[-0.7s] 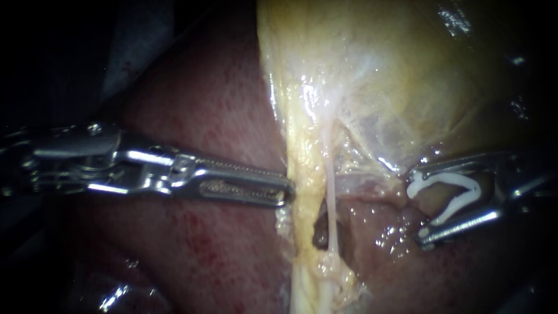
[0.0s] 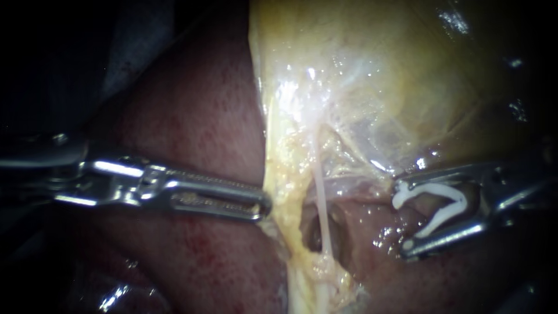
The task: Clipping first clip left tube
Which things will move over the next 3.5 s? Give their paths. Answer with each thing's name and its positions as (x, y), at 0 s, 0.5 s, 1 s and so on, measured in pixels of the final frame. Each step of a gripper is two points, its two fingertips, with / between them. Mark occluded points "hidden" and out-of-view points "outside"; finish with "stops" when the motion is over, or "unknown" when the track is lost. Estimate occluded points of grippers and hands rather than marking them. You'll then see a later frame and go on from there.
white surgical clip: (432, 207) (383, 235) (343, 251) (318, 253) (300, 260) (288, 275) stops
left gripper: (268, 197)/(266, 212) (262, 204)/(259, 219) (259, 209)/(255, 224) stops
right gripper: (395, 185)/(405, 253) (350, 213)/(353, 279) (314, 231)/(312, 293) (291, 233)/(288, 291) (275, 241)/(271, 295) (262, 256)/(260, 309) (260, 264)/(259, 299) (258, 271)/(259, 289)

